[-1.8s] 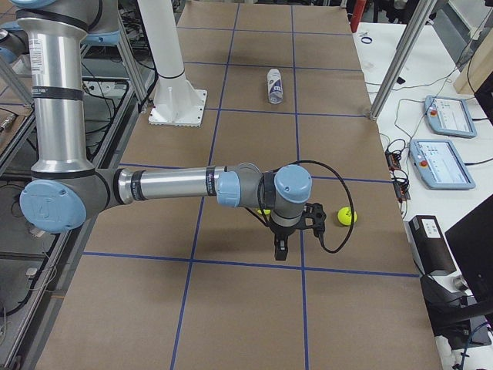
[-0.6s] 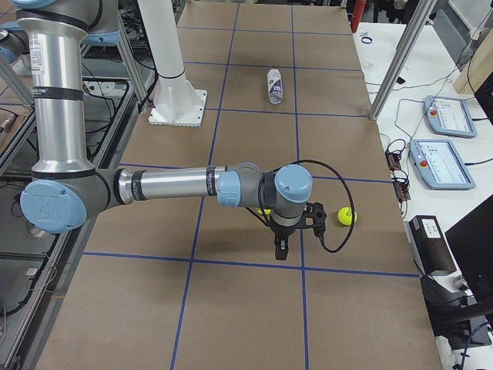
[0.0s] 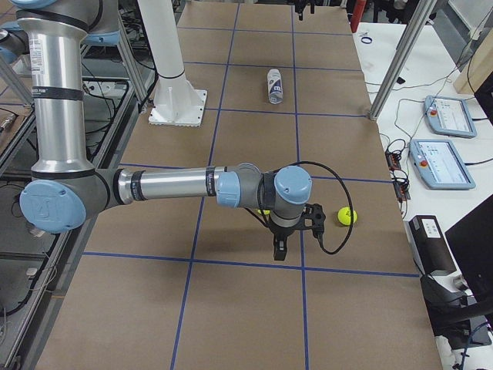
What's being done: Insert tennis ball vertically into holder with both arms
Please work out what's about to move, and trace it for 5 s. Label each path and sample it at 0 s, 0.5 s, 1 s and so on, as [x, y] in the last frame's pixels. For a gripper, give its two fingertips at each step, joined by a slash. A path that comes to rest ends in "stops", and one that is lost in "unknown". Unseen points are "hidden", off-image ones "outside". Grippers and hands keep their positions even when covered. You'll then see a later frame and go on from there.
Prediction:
robot's left gripper: [311, 14]/[300, 20] [301, 49]/[286, 54] [292, 70]/[275, 73] [286, 86]/[269, 88] [284, 91]/[267, 93] [285, 93]/[268, 95] [284, 94]/[268, 96] [284, 95]/[267, 97] [283, 96]/[267, 98] stops

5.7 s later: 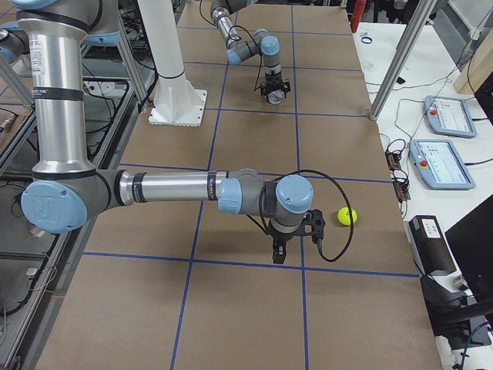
clear tennis ball can: [275, 86] [275, 86] [276, 84] [276, 78] [279, 66] [287, 66] [294, 71] [295, 77] [292, 81] [289, 85] [287, 87]
robot's left gripper: [284, 98]/[268, 100] [285, 97]/[269, 99] [285, 96]/[271, 98] [285, 85]/[272, 89] [290, 63]/[276, 70] [301, 46]/[289, 53] [306, 49]/[295, 54] [305, 58]/[295, 63] [302, 64]/[291, 70] [299, 67]/[289, 72] [296, 69]/[286, 74]
robot's right gripper: [277, 229]/[276, 257] [277, 229]/[276, 257] [277, 229]/[277, 256] [278, 229]/[277, 256] [278, 225]/[278, 252] [280, 220]/[281, 247] stops

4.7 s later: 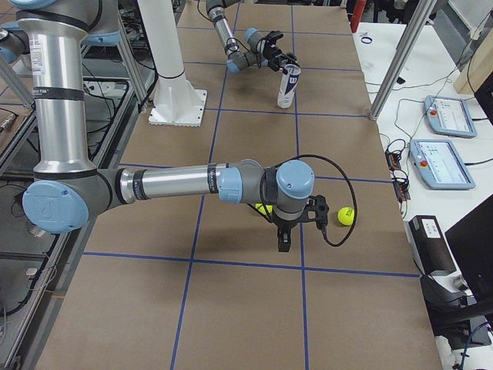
robot's left gripper: [298, 68]/[288, 73] [296, 70]/[285, 75] [296, 69]/[283, 75] [296, 63]/[282, 68] [300, 44]/[286, 51] [299, 31]/[287, 36] [295, 39]/[284, 45] [295, 45]/[285, 51] [295, 46]/[285, 52] stops
robot's right gripper: [281, 218]/[282, 246] [281, 219]/[282, 246] [281, 219]/[282, 246] [281, 219]/[282, 246] [283, 215]/[284, 242] [285, 205]/[289, 231] [282, 192]/[285, 215] [277, 178]/[279, 199] [269, 185]/[272, 205] [265, 194]/[269, 213] [263, 196]/[267, 215]

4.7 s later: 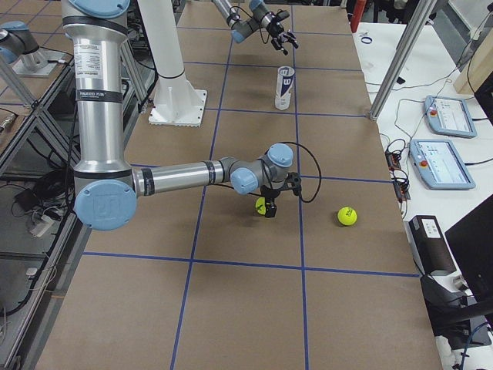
yellow tennis ball: [264, 206] [264, 205] [264, 205] [268, 193] [284, 167] [297, 142] [304, 122] [304, 113] [304, 106] stops
robot's left gripper: [297, 48]/[287, 54] [297, 49]/[288, 55] [297, 49]/[288, 55] [298, 51]/[289, 57] [294, 64]/[284, 70] [279, 79]/[267, 84] [273, 86]/[261, 92] [276, 88]/[264, 94] [284, 86]/[272, 94] [289, 85]/[277, 93] [289, 90]/[278, 98]
robot's right gripper: [264, 197]/[268, 216] [263, 196]/[267, 215] [264, 195]/[267, 213] [267, 187]/[270, 200] [287, 159]/[289, 173] [299, 135]/[302, 149] [306, 115]/[308, 129] [306, 101]/[308, 115] [305, 99]/[307, 113] stops

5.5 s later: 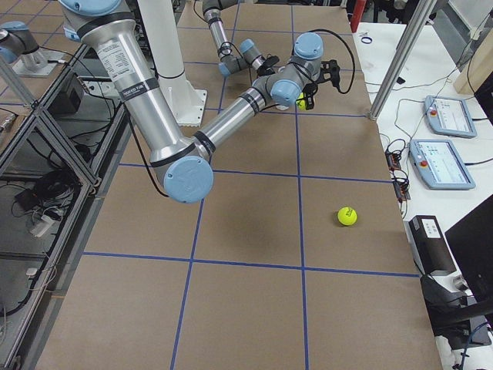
yellow tennis ball: [304, 101] [305, 91] [304, 81] [298, 71] [294, 63] [290, 61] [287, 60] [288, 63] [288, 65] [288, 73] [285, 98]
robot's right gripper: [306, 93]/[308, 107] [307, 86]/[309, 100] [306, 73]/[307, 87] [300, 61]/[302, 75] [293, 55]/[294, 68] [288, 52]/[290, 65] [287, 53]/[289, 66] [291, 54]/[292, 66] [290, 55]/[291, 67] stops

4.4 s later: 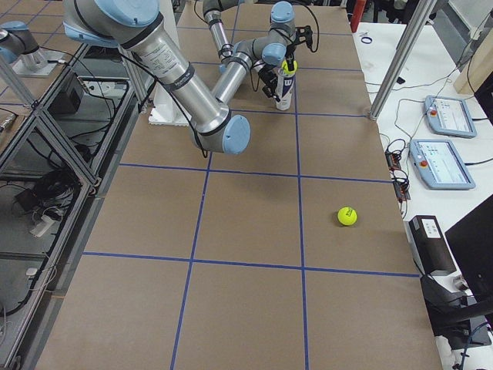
yellow tennis ball: [289, 67] [286, 92] [284, 103] [284, 103] hidden hidden hidden [284, 103] stops
yellow tennis ball: [347, 216] [347, 216] [347, 216] [347, 216] [347, 216] [347, 216] [347, 216] [347, 216] [347, 216] [351, 209] [356, 201]
robot's right gripper: [290, 57]/[292, 70] [289, 53]/[292, 70] [287, 53]/[290, 70] [292, 57]/[294, 74] [314, 83]/[317, 100] [339, 133]/[345, 150] [350, 184]/[358, 202] [346, 199]/[354, 216] [345, 205]/[352, 221] [344, 209]/[351, 225] [348, 206]/[353, 218]

